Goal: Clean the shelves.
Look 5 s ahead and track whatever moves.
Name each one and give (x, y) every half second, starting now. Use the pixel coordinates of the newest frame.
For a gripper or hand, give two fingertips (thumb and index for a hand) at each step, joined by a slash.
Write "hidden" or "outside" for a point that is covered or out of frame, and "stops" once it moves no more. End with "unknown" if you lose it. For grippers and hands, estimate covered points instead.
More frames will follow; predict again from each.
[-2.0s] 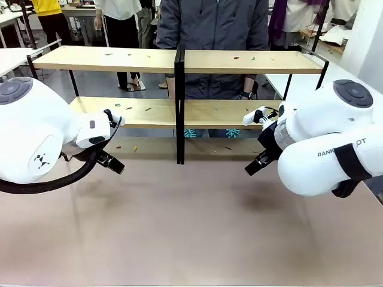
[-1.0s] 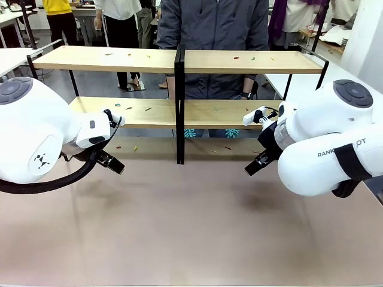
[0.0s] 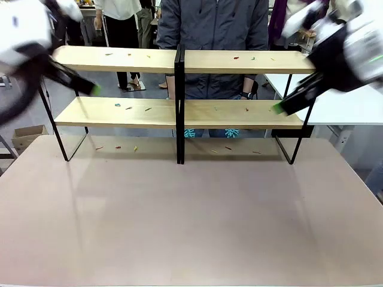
turquoise chenille duster: (189, 132) (190, 127) (219, 83) (225, 15) (209, 10) (192, 5) (178, 2) (167, 2) (160, 3) (158, 8) (157, 12)
hand on the left: (181, 117)/(178, 123) (183, 110)/(178, 117) (206, 72)/(203, 80) (217, 8)/(225, 17) (204, 5)/(207, 10) (191, 2)/(189, 4) (181, 2)/(174, 0) (179, 5)/(164, 2) (178, 9)/(162, 5) (177, 12)/(162, 8) (177, 14)/(164, 10)
robot's left gripper: (91, 84)/(60, 65) (41, 45)/(1, 22) (53, 49)/(13, 32) (61, 57)/(24, 40) stops
robot's right gripper: (308, 84)/(282, 105) (347, 62)/(318, 85) (339, 61)/(310, 84) (340, 59)/(310, 82) (350, 47)/(318, 71) outside/(366, 43) (373, 54)/(339, 56) (338, 74)/(295, 71) (330, 75)/(287, 73) (329, 71)/(286, 69) (334, 66)/(290, 64)

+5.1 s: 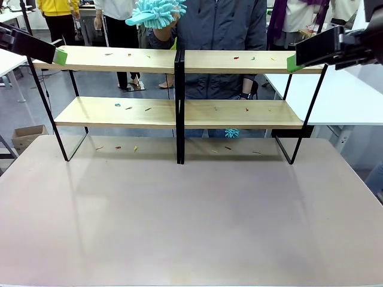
turquoise chenille duster: (157, 13) (159, 13) (160, 14) (161, 13) (160, 13) (158, 14) (156, 14) (154, 11) (152, 7) hidden hidden
turquoise chenille duster: (233, 132) (233, 132) (233, 132) (233, 132) (233, 132) (233, 132) (233, 132) (234, 132) (237, 132) (233, 133) (225, 134)
hand on the left: (178, 14)/(164, 10) (179, 16)/(166, 10) (180, 15)/(177, 7) (180, 14)/(179, 7) (179, 15)/(178, 7) (177, 16)/(176, 8) (177, 16)/(175, 8) (179, 17)/(171, 11) (188, 35)/(161, 38) (172, 116)/(166, 120) (170, 133)/(167, 139)
hand on the right: (238, 117)/(241, 123) (238, 117)/(241, 123) (238, 117)/(241, 123) (238, 117)/(241, 123) (238, 117)/(241, 123) (238, 117)/(241, 123) (238, 117)/(241, 123) (239, 117)/(242, 123) (243, 120)/(245, 126) (239, 129)/(242, 135) (232, 133)/(237, 139)
robot's left gripper: (62, 58)/(25, 41) (73, 69)/(41, 54) (104, 14)/(100, 34) (117, 8)/(113, 38) outside/(133, 33) outside/(136, 35) (142, 14)/(142, 20) (143, 15)/(142, 22) (129, 8)/(129, 13) outside outside

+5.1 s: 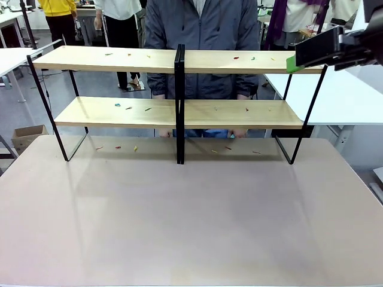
turquoise chenille duster: hidden hidden hidden hidden hidden (184, 197) (218, 220) (209, 199) (203, 179) (202, 184) (204, 166)
turquoise chenille duster: (223, 135) (223, 133) (230, 127) (206, 130) (183, 133) (163, 135) hidden hidden hidden hidden hidden
hand on the left: (170, 133)/(167, 140) (175, 132)/(174, 136) (187, 100)/(183, 108) (182, 99)/(176, 105) (176, 98)/(170, 102) (168, 98)/(162, 100) (151, 100)/(144, 103) (130, 99)/(122, 102) (124, 99)/(116, 101) (134, 99)/(126, 100) (156, 89)/(148, 92)
hand on the right: (230, 134)/(235, 140) (232, 132)/(235, 137) (223, 112)/(226, 120) (226, 111)/(229, 119) (229, 110)/(233, 117) (232, 109)/(235, 117) (229, 110)/(232, 117) stops
robot's left gripper: outside outside outside (46, 176)/(45, 175) (51, 192)/(51, 190) (123, 231)/(120, 228) (170, 246)/(166, 242) (179, 234)/(174, 231) (192, 222)/(187, 221) (192, 224)/(187, 222) (198, 201)/(193, 201)

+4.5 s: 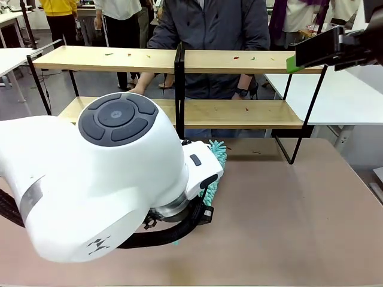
turquoise chenille duster: (202, 184) (204, 166) (203, 156) (201, 150) (203, 153) (220, 162) (240, 173) (260, 184) (260, 188) (259, 191) (224, 209)
turquoise chenille duster: hidden hidden hidden hidden hidden hidden hidden hidden hidden (194, 82) (216, 87)
hand on the left: (134, 99)/(126, 100) (156, 89)/(148, 92) outside outside outside outside outside (163, 108)/(157, 113) (174, 78)/(174, 82) (186, 48)/(191, 51) (203, 53)/(210, 55)
hand on the right: (227, 110)/(231, 118) (226, 110)/(230, 118) (228, 112)/(231, 119) (228, 116)/(231, 123) (228, 128)/(231, 134) (226, 127)/(230, 132) (225, 121)/(228, 127) (223, 116)/(226, 123) (230, 116)/(233, 122) (237, 115)/(240, 122) (241, 115)/(244, 121)
robot's left gripper: (192, 224)/(187, 222) (198, 201)/(193, 201) (201, 185)/(197, 185) (201, 177)/(196, 177) (204, 180)/(200, 180) (221, 187)/(217, 187) (243, 203)/(239, 203) (233, 214)/(229, 214) (221, 214)/(218, 213) (196, 218)/(195, 216) (170, 228)/(169, 225)

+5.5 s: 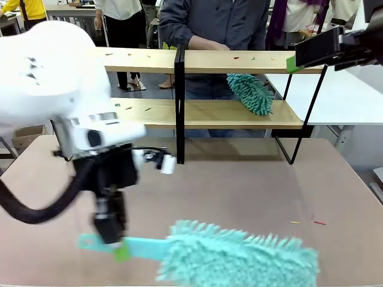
turquoise chenille duster: (218, 256) (111, 138) (47, 67) hidden hidden hidden (34, 71) (76, 165) (89, 162) (114, 135) (131, 110)
turquoise chenille duster: (248, 89) (259, 92) (271, 94) (285, 96) (281, 90) (270, 86) (250, 82) (214, 99) (189, 130) (183, 134) (186, 119)
hand on the left: (223, 56)/(231, 59) (232, 63)/(240, 66) (241, 69)/(249, 73) (250, 77)/(259, 78) (243, 78)/(251, 78) (232, 78)/(240, 76) (213, 76)/(221, 74) (180, 88)/(183, 90) (154, 111)/(150, 118) (148, 115)/(144, 122) (150, 99)/(148, 105)
hand on the right: (244, 114)/(247, 121) (244, 114)/(247, 121) (244, 114)/(247, 121) (244, 114)/(247, 121) (244, 114)/(247, 121) (242, 114)/(245, 121) (239, 114)/(242, 121) (233, 116)/(236, 123) (229, 123)/(232, 129) (229, 131)/(232, 137) (229, 127)/(231, 133)
robot's left gripper: (118, 259)/(120, 255) (5, 194)/(9, 192) outside outside outside outside outside outside (8, 210)/(6, 209) (75, 160)/(72, 160) (100, 138)/(96, 138)

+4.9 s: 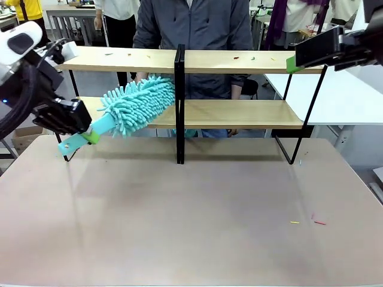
turquoise chenille duster: (130, 110) (134, 109) (130, 109) (111, 109) (65, 97) (66, 100) (89, 114) (83, 133) hidden hidden (9, 17)
turquoise chenille duster: (184, 132) (194, 71) (205, 25) (211, 32) (233, 36) (254, 42) (273, 47) (291, 49) (268, 23) (220, 68) (167, 130)
hand on the left: (147, 106)/(142, 112) (165, 71)/(169, 75) (184, 22)/(184, 36) (197, 13)/(191, 30) (212, 21)/(206, 33) (228, 27)/(220, 36) (243, 30)/(234, 40) (250, 28)/(244, 38) (222, 20)/(224, 28) (192, 61)/(192, 68) (161, 114)/(157, 120)
hand on the right: (229, 130)/(230, 136) (230, 117)/(233, 124) (242, 118)/(245, 124) (245, 120)/(248, 127) (246, 122)/(247, 129) (246, 122)/(247, 129) (247, 121)/(249, 128) (247, 120)/(249, 127) (246, 119)/(248, 126) (239, 120)/(241, 127) (231, 121)/(233, 129)
robot's left gripper: (97, 141)/(93, 141) (110, 134)/(106, 135) (112, 136)/(108, 136) (96, 134)/(92, 135) (58, 115)/(53, 117) (65, 124)/(59, 125) (73, 139)/(68, 140) outside outside outside outside

